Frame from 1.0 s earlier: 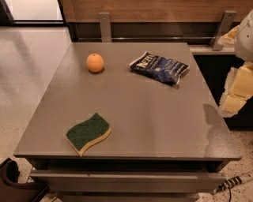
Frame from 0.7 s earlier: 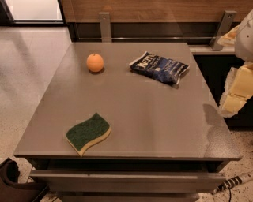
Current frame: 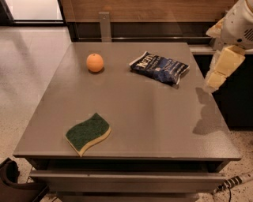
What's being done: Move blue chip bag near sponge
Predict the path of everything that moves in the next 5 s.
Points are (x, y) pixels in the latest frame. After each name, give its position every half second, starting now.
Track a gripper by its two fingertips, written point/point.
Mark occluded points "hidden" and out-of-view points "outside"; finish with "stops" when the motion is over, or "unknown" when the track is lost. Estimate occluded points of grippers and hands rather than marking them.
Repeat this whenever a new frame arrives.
blue chip bag: (159, 68) (159, 68) (159, 68) (159, 68) (159, 68) (159, 67) (156, 64) (156, 62) stops
robot gripper: (208, 90)/(207, 33) (188, 72)/(194, 28) (175, 72)/(189, 34) (165, 74)/(185, 39) (162, 74)/(183, 42) (161, 75)/(178, 52) (160, 70)/(171, 57) (161, 67)/(168, 59) stops

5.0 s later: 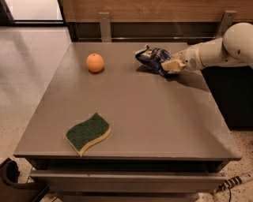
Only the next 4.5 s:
blue chip bag: (157, 61) (156, 58) (157, 50) (164, 43) (178, 37) (181, 59) (175, 83) (165, 108) (148, 125) (149, 126)
robot gripper: (162, 66)/(168, 60) (162, 62)/(168, 56) (164, 53)/(170, 46) (171, 46)/(177, 37) (187, 41)/(193, 30) (191, 64)/(198, 50) (185, 87)/(191, 71) (174, 111)/(176, 94) (158, 124)/(157, 105) (159, 125)/(157, 106)

